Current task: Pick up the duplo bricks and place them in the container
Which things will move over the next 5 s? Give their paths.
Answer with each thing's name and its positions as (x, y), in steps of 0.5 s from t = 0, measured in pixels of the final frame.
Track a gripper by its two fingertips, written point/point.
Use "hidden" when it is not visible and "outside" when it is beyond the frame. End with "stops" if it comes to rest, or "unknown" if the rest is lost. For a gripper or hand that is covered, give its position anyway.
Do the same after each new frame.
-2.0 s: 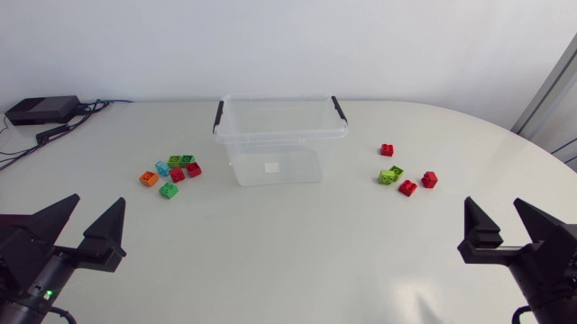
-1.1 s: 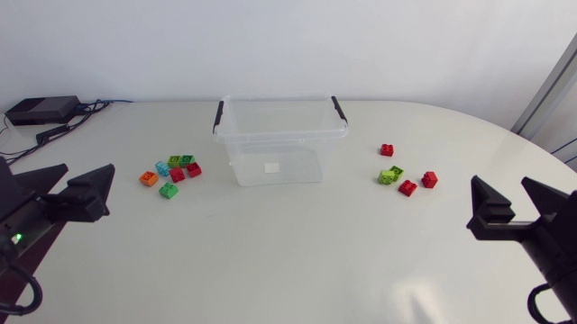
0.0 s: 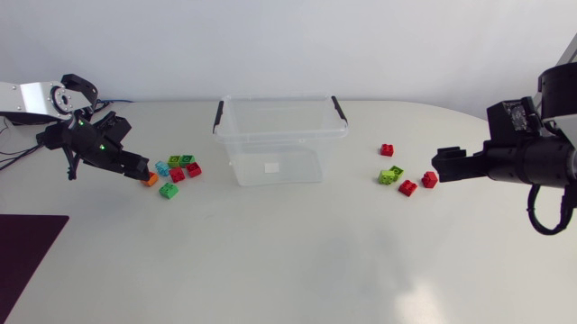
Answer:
orange duplo brick: (149, 179) (149, 179) (152, 179) (155, 131) (197, 97) (239, 122) (261, 158) (266, 153) stops
red duplo brick: (387, 150) (387, 150) (387, 150) (387, 150) (387, 150) (387, 150) (387, 150) (387, 151) (389, 153) (383, 97) (326, 79)
robot's left gripper: (126, 174)/(152, 182) (137, 174)/(158, 183) (147, 183)/(156, 187) (146, 144)/(155, 148) (192, 104)/(202, 109) (236, 112)/(247, 117) (213, 90)/(240, 101) (151, 86)/(183, 95) (108, 113)/(140, 120) (113, 168)/(139, 179) (139, 190)/(162, 202)
robot's right gripper: (425, 167)/(468, 161) (406, 164)/(443, 156) (398, 156)/(432, 151) (397, 143)/(429, 140) (384, 143)/(414, 142) (379, 143)/(408, 144) (372, 151)/(399, 152) (377, 151)/(396, 152) (383, 159)/(393, 159) (373, 103)/(387, 103) (316, 90)/(329, 87)

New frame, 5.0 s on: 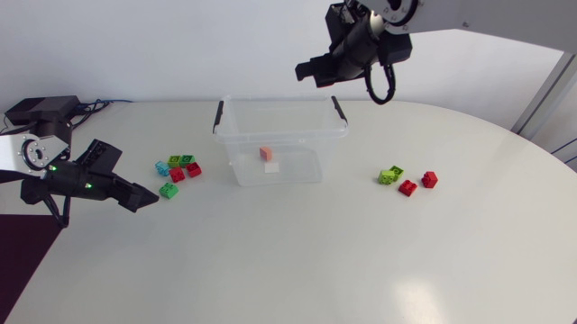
red duplo brick: (326, 79) (306, 150) stops
green duplo brick: (169, 191) (169, 191) (170, 190) (175, 180) (186, 154) (196, 129) (212, 121) (235, 141) (250, 153) (254, 154) (257, 155)
red duplo brick: (429, 180) (429, 180) (429, 180) (429, 180) (429, 180) (429, 180) (429, 180) (429, 180) (432, 173) (438, 157) (436, 138)
robot's left gripper: (139, 190)/(162, 202) (160, 191)/(181, 205) (159, 181)/(177, 193) (168, 182)/(180, 197) (167, 192)/(173, 199) (175, 144)/(182, 154) (217, 93)/(226, 99) (234, 100)/(244, 104) (185, 75)/(214, 83) (130, 99)/(161, 106) (134, 145)/(159, 156)
robot's right gripper: (316, 90)/(329, 87) (299, 101)/(328, 93) (353, 127)/(384, 119) (367, 155)/(398, 144) (401, 155)/(434, 150) (423, 171)/(455, 170) (428, 181)/(459, 182) (424, 178)/(454, 179) (418, 176)/(436, 176) (424, 187)/(434, 187) (423, 143)/(432, 142)

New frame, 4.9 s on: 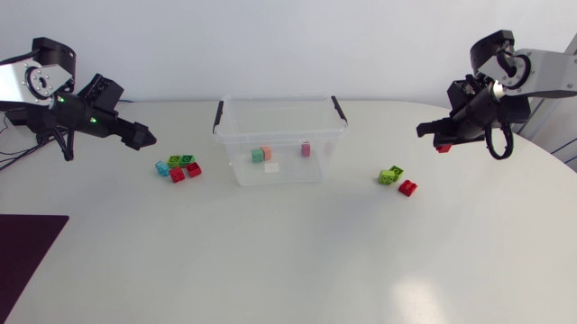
red duplo brick: (444, 144) (404, 116) (367, 102) (336, 101) (309, 144) (299, 172) stops
translucent blue duplo brick: (162, 168) (162, 168) (162, 168) (159, 167) (153, 138) (187, 109) (233, 98) (246, 110) (246, 140) (246, 165) (246, 165)
robot's left gripper: (132, 135)/(159, 147) (141, 155)/(163, 166) (155, 160)/(173, 170) (163, 170)/(170, 175) (148, 148)/(155, 152) (192, 111)/(200, 116) (232, 92)/(241, 98) (238, 94)/(257, 105) (175, 83)/(201, 99) (127, 117)/(148, 136) (144, 160)/(159, 178)
robot's right gripper: (430, 148)/(440, 147) (391, 124)/(400, 122) (354, 105)/(363, 103) (325, 108)/(334, 106) (302, 112)/(329, 104) (358, 126)/(392, 119) (395, 159)/(429, 154) (398, 186)/(425, 176) (399, 187)/(418, 173) (403, 194)/(417, 182) (405, 198)/(411, 192)

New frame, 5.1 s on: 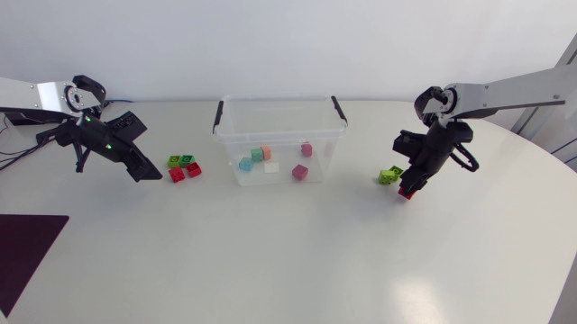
red duplo brick: (408, 191) (387, 148) (352, 103) (329, 93) (317, 126) (317, 151) (316, 167) stops
red duplo brick: (177, 175) (177, 175) (177, 175) (169, 152) (203, 105) (272, 138) (313, 157) stops
lime duplo brick: (386, 177) (386, 177) (386, 177) (386, 177) (386, 177) (386, 177) (386, 177) (386, 177) (386, 177) (388, 175) (401, 163)
robot's left gripper: (151, 164)/(165, 182) (167, 165)/(179, 181) (180, 179)/(184, 184) (169, 150)/(173, 156) (203, 105)/(208, 112) (243, 87)/(251, 92) (209, 85)/(231, 95) (153, 88)/(177, 96) (160, 117)/(183, 124) (163, 129)/(186, 135) (157, 147)/(180, 153)
robot's right gripper: (404, 196)/(410, 190) (393, 165)/(400, 156) (348, 111)/(357, 104) (324, 100)/(334, 94) (308, 121)/(326, 110) (336, 128)/(364, 114) (389, 140)/(418, 128) (390, 176)/(402, 154) (390, 175)/(392, 152) (386, 190)/(385, 172) (388, 188)/(387, 182)

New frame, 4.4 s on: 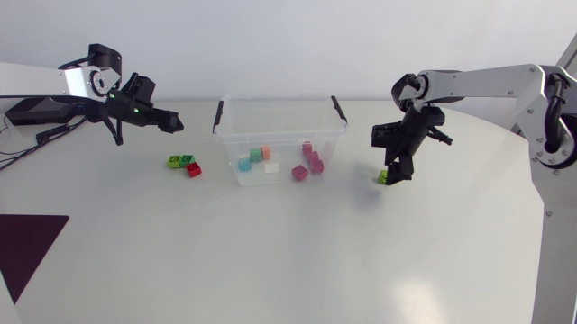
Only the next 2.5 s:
lime duplo brick: (386, 177) (398, 166) (411, 154) (393, 134) (346, 101) (310, 95)
robot's left gripper: (163, 126)/(186, 132) (157, 141)/(181, 147) (156, 163)/(179, 168) (153, 161)/(175, 167) (167, 161)/(182, 166) (171, 164)/(179, 167)
robot's right gripper: (386, 189)/(386, 169) (386, 186)/(385, 181) (408, 174)/(408, 168) (387, 152)/(387, 144) (341, 108)/(344, 101) (301, 107)/(306, 99)

